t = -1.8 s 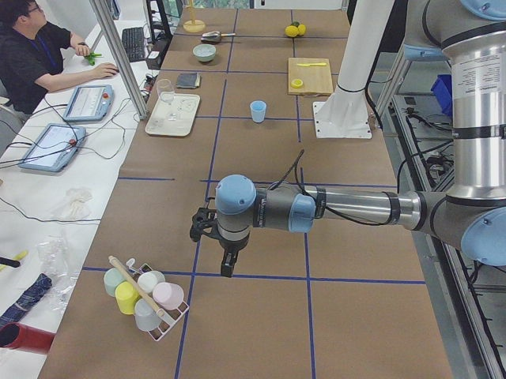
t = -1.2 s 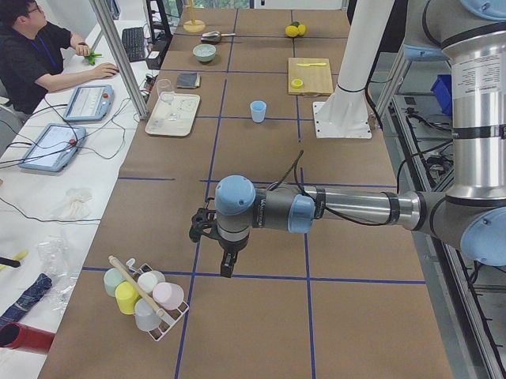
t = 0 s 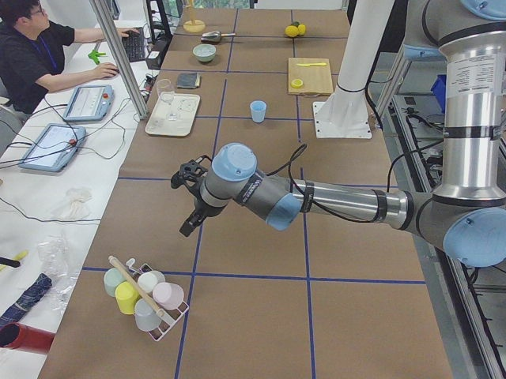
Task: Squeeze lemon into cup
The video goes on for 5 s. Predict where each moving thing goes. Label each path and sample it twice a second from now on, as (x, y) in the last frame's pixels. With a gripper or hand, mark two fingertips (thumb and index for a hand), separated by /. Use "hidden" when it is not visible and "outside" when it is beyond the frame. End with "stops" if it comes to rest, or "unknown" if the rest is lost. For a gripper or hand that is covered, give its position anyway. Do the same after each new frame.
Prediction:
hand on the left: (111, 66)/(119, 69) (111, 66)/(119, 69) (111, 66)/(119, 69) (111, 66)/(119, 69) (111, 66)/(119, 69) (111, 66)/(119, 69) (111, 66)/(119, 69) (111, 66)/(119, 69) (105, 62)/(114, 64) (100, 58)/(108, 60) (97, 56)/(104, 58)
hand on the right: (128, 36)/(139, 31) (128, 36)/(139, 32) (129, 37)/(139, 33) (128, 39)/(137, 36) (126, 43)/(135, 41) (125, 46)/(132, 46) (123, 47)/(131, 47) (123, 46)/(130, 47) (99, 34)/(104, 31) (76, 22)/(77, 16) (62, 14)/(61, 6)
robot's left gripper: (187, 232)/(207, 211) (178, 214)/(199, 194) (190, 205)/(208, 186) (199, 203)/(212, 183) (203, 207)/(216, 188) (197, 238)/(215, 219) (208, 273)/(225, 249) (214, 278)/(229, 253) (213, 276)/(228, 251) (213, 271)/(229, 247) (213, 270)/(229, 246)
robot's right gripper: (256, 4)/outside (253, 3)/outside (249, 8)/(248, 3) (249, 23)/(248, 18) (258, 32)/(256, 28) (267, 43)/(265, 38) (275, 50)/(273, 44) (284, 61)/(282, 53) (291, 72)/(290, 63) (294, 80)/(293, 71) (296, 87)/(294, 77)

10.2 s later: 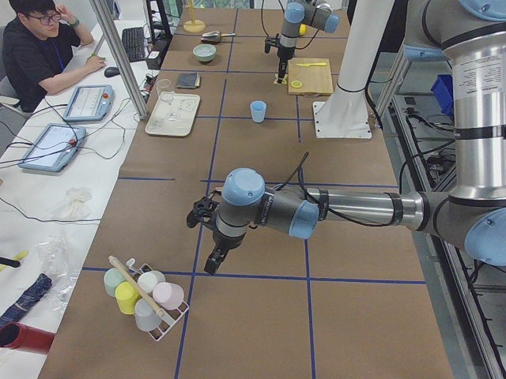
lemon slice: (280, 81) (269, 88) (258, 94) hidden hidden hidden hidden hidden hidden hidden hidden
hand on the left: (98, 58)/(105, 60) (98, 58)/(105, 60) (98, 58)/(105, 60) (98, 58)/(105, 60) (98, 58)/(105, 60) (94, 54)/(101, 56) (80, 44)/(87, 44) (66, 33)/(74, 32) (42, 33)/(49, 30) (18, 32)/(23, 28) (11, 33)/(16, 27)
hand on the right: (58, 16)/(55, 9) (58, 16)/(55, 9) (58, 16)/(55, 9) (58, 16)/(55, 9) (58, 16)/(55, 9) (59, 15)/(56, 9) (62, 14)/(60, 7) (65, 13)/(63, 6) (67, 18)/(67, 11) (69, 23)/(71, 16) (69, 26)/(71, 19)
robot's left gripper: (212, 271)/(228, 247) (212, 271)/(228, 247) (212, 271)/(228, 247) (212, 271)/(228, 247) (212, 272)/(228, 248) (212, 272)/(228, 248) (211, 272)/(227, 247) (204, 262)/(219, 237) (185, 238)/(203, 215) (183, 218)/(200, 198) (205, 199)/(210, 183)
robot's right gripper: (280, 84)/(280, 79) (265, 89)/(266, 84) (254, 98)/(255, 92) (255, 101)/(256, 95) (258, 104)/(259, 95) (258, 103)/(260, 95) (249, 87)/(249, 76) (237, 59)/(234, 49) (241, 28)/(237, 19) (257, 8)/outside (263, 4)/outside

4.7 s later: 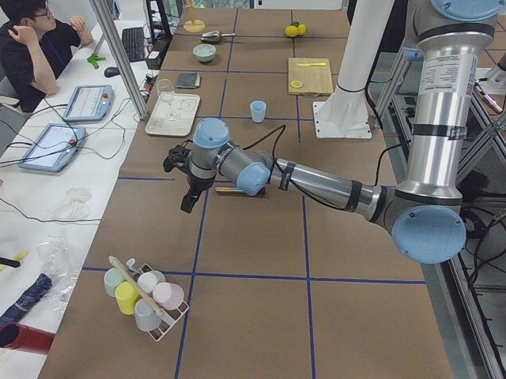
steel muddler with black tip: (240, 190) (240, 190) (240, 190) (240, 190) (240, 190) (240, 190) (235, 180) (224, 159) (220, 128) (228, 103) (236, 79)
hand on the left: (10, 32)/(15, 27) (12, 33)/(16, 27) (13, 33)/(18, 28) (15, 34)/(19, 28) (17, 34)/(20, 28) (18, 33)/(22, 28) (18, 33)/(23, 27) (19, 33)/(22, 26) (25, 33)/(28, 26) (39, 33)/(43, 28) (51, 34)/(56, 32)
hand on the right: (70, 25)/(72, 18) (69, 26)/(71, 19) (67, 31)/(69, 27) (65, 52)/(67, 57) (65, 58)/(66, 65) stops
robot's left gripper: (188, 211)/(202, 191) (212, 193)/(214, 180) (223, 189)/(225, 178) (225, 197)/(227, 186) (225, 195)/(227, 187) (228, 195)/(230, 187) (230, 191)/(231, 186) (215, 167)/(218, 162) (201, 117)/(205, 113) (205, 81)/(211, 78) (229, 69)/(235, 67)

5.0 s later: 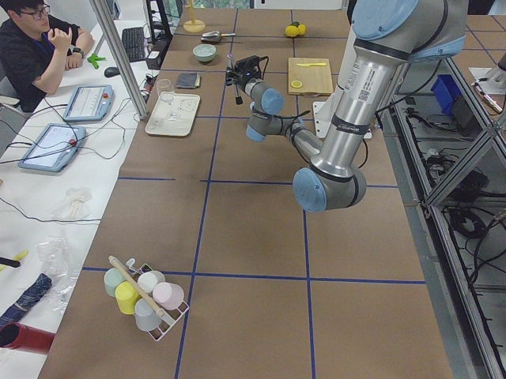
steel muddler with black tip: (235, 79) (245, 80) (254, 82) (258, 86) (258, 91) (258, 94) (259, 93) (259, 92) (252, 83) (245, 74) (236, 85)
hand on the left: (51, 32)/(57, 30) (44, 59)/(48, 59) (37, 86)/(40, 89) (31, 104)/(32, 108) (26, 117)/(25, 123) (23, 126)/(20, 132) (24, 125)/(21, 132) (24, 125)/(22, 131) (38, 90)/(42, 96) (52, 55)/(62, 60) (54, 51)/(64, 56)
robot's left gripper: (228, 70)/(234, 68) (243, 68)/(249, 67) (255, 69)/(261, 68) (253, 73)/(259, 73) (256, 79)/(261, 78) (255, 85)/(260, 84) (256, 86)/(261, 85) (256, 80)/(261, 78) (248, 69)/(254, 67) (239, 64)/(244, 61) (226, 86)/(230, 82)

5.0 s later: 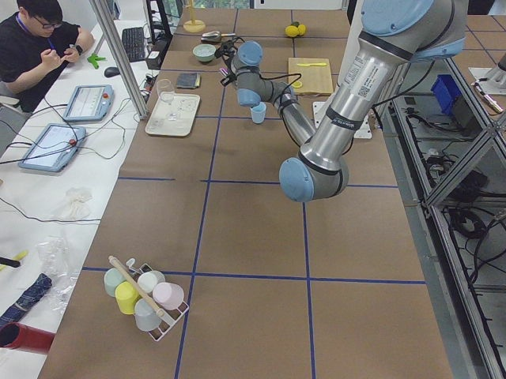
steel muddler with black tip: (236, 82) (232, 115) (228, 147) (225, 178) (228, 186) (231, 190) (233, 191) (235, 192) hidden hidden hidden
hand on the left: (54, 51)/(64, 57) (55, 48)/(64, 52) (56, 45)/(64, 48) (56, 41)/(62, 42) (36, 32)/(39, 29) (26, 29)/(29, 24) (23, 29)/(26, 23) (20, 29)/(22, 23) (21, 29)/(23, 24) (24, 30)/(26, 25) (26, 31)/(29, 26)
robot's left gripper: (227, 83)/(231, 80) (218, 116)/(221, 111) (213, 155)/(214, 150) (212, 183)/(213, 178) (215, 192)/(216, 188) (220, 194)/(221, 189) (223, 194)/(225, 190) (224, 196)/(225, 190) (219, 189)/(224, 174) (202, 204)/(208, 186) (184, 255)/(194, 232)

